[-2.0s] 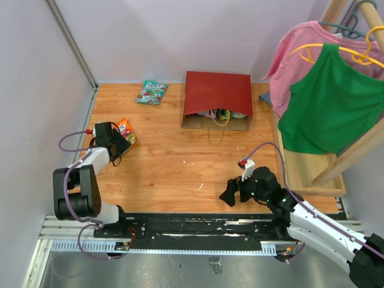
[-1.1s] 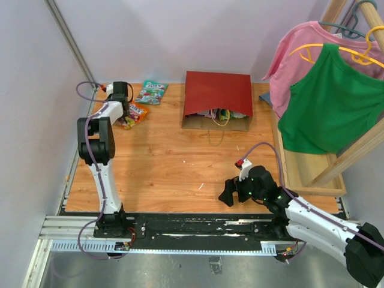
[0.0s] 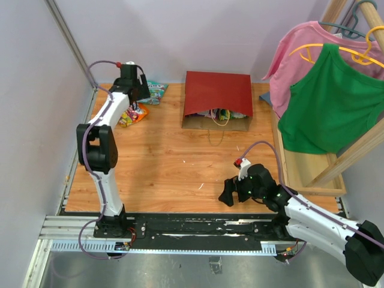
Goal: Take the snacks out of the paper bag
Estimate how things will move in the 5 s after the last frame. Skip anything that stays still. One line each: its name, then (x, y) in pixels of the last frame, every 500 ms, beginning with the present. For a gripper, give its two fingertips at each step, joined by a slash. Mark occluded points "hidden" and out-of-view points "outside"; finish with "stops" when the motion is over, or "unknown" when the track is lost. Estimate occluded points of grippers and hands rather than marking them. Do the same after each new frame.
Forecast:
orange snack packet: (132, 115) (119, 115) (112, 112) (118, 107) (124, 103) stops
robot's left gripper: (129, 99)/(145, 95) (121, 120)/(133, 114) (114, 114)/(124, 104) (124, 103)/(133, 93) (135, 99)/(147, 91) (122, 83)/(139, 73) (152, 151)/(168, 147) (160, 157)/(173, 155) (164, 155)/(175, 154) (165, 158)/(175, 157) (166, 160)/(176, 159)
robot's right gripper: (219, 198)/(234, 190) (222, 199)/(236, 190) (223, 200)/(238, 192) (223, 201)/(238, 193) (223, 199)/(238, 191) (224, 191)/(240, 182) (228, 188)/(245, 182) (219, 178)/(236, 177) (209, 138)/(218, 143) (212, 123)/(214, 128) (215, 116)/(216, 122)

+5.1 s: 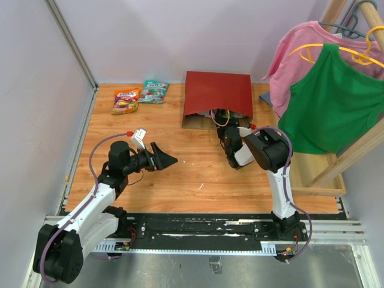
purple snack packet: (205, 112) (206, 110) (206, 117) (200, 132) (191, 153) (168, 155) (154, 155) (154, 159) (154, 158) (158, 153) (162, 149)
robot's left gripper: (167, 160)/(177, 159) (167, 161)/(177, 159) (167, 161)/(177, 160) (157, 148)/(170, 147) (123, 133)/(142, 126) (110, 132)/(132, 125) (93, 138)/(117, 128) (141, 167)/(151, 163) (149, 168)/(158, 162) (148, 149)/(159, 143) (147, 134)/(162, 129)
robot's right gripper: (217, 116)/(218, 122) (213, 111)/(214, 115) (214, 121)/(214, 122) (207, 130)/(207, 131) (173, 147)/(174, 147) (162, 144)/(163, 144) (148, 171)/(165, 156) (186, 179)/(200, 165) (216, 184)/(229, 175) (220, 186)/(233, 178) (223, 190)/(237, 180)

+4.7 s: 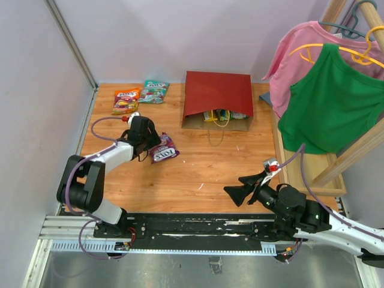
purple snack packet: (162, 149) (162, 149) (163, 145) (160, 136) (154, 123) (149, 113) stops
robot's left gripper: (147, 145)/(158, 139) (146, 150)/(163, 145) (148, 159)/(165, 156) (153, 147)/(165, 143) (145, 128)/(155, 123) (144, 130)/(161, 123) (149, 128)/(166, 124) (152, 126)/(168, 123) (151, 136)/(166, 134) (153, 141)/(168, 139) (154, 139)/(168, 138)
robot's right gripper: (225, 187)/(238, 178) (218, 193)/(232, 183) (215, 192)/(230, 182) (218, 191)/(234, 180) (221, 193)/(237, 182) (218, 195)/(235, 185) (208, 197)/(225, 186) (212, 187)/(228, 178) (211, 191)/(228, 182) (213, 168)/(228, 164) (222, 156)/(233, 155)

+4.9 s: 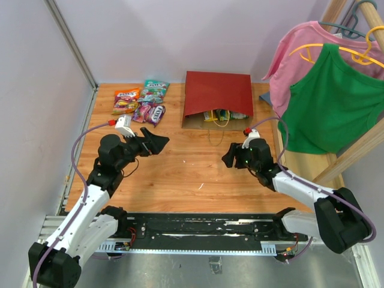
green and yellow snack packet: (231, 112) (231, 112) (231, 112) (231, 112) (231, 112) (229, 110) (229, 112) (231, 123) (233, 144) (235, 156) (238, 160)
robot's left gripper: (154, 139)/(168, 138) (153, 138)/(167, 138) (152, 140)/(166, 139) (150, 141)/(164, 140) (149, 140)/(164, 139) (146, 140)/(162, 139) (146, 140)/(162, 139) (144, 139)/(160, 138) (141, 140)/(157, 138) stops
robot's right gripper: (222, 158)/(234, 157) (224, 139)/(235, 141) (223, 127)/(229, 132) (222, 118)/(226, 125) (224, 116)/(227, 124) (226, 116)/(227, 117) (225, 115)/(225, 116) (228, 124)/(228, 125) (234, 143)/(235, 143) (241, 159)/(242, 159) (238, 164)/(238, 164)

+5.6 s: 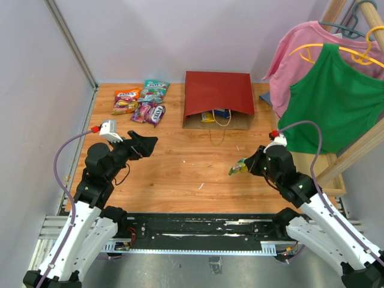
green and yellow snack packet: (242, 166) (247, 166) (219, 154) (174, 155) (156, 161) (158, 162) (160, 162) (159, 161) (155, 157) (150, 153) (146, 149)
robot's left gripper: (141, 140)/(156, 137) (141, 140)/(156, 137) (133, 143)/(149, 136) (111, 144)/(129, 133) (114, 145)/(132, 135) (147, 158)/(160, 153) (158, 167)/(171, 163) (159, 168)/(171, 162) (166, 168)/(178, 163) (159, 162)/(170, 156) (149, 156)/(160, 149)
robot's right gripper: (246, 161)/(246, 161) (255, 158)/(256, 158) (216, 152)/(216, 152) (162, 162)/(171, 153) (180, 168)/(198, 152) (226, 161)/(248, 156) (225, 163)/(245, 160) (225, 165)/(244, 162) stops

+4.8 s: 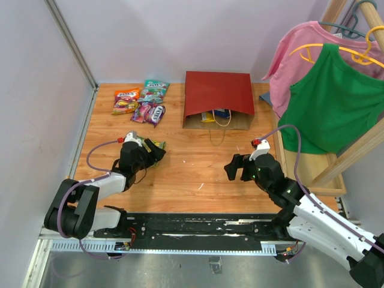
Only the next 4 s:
green and yellow snack packet: (148, 151) (143, 147) (139, 142) (137, 142) (137, 142) (136, 140) (128, 136) (128, 135) (120, 141)
robot's left gripper: (153, 158)/(164, 151) (139, 155)/(149, 146) (132, 150)/(141, 141) (120, 150)/(130, 139) (140, 143)/(140, 143) (150, 147)/(150, 147) (141, 145)/(141, 145) (127, 148)/(127, 148) (111, 155)/(111, 155)

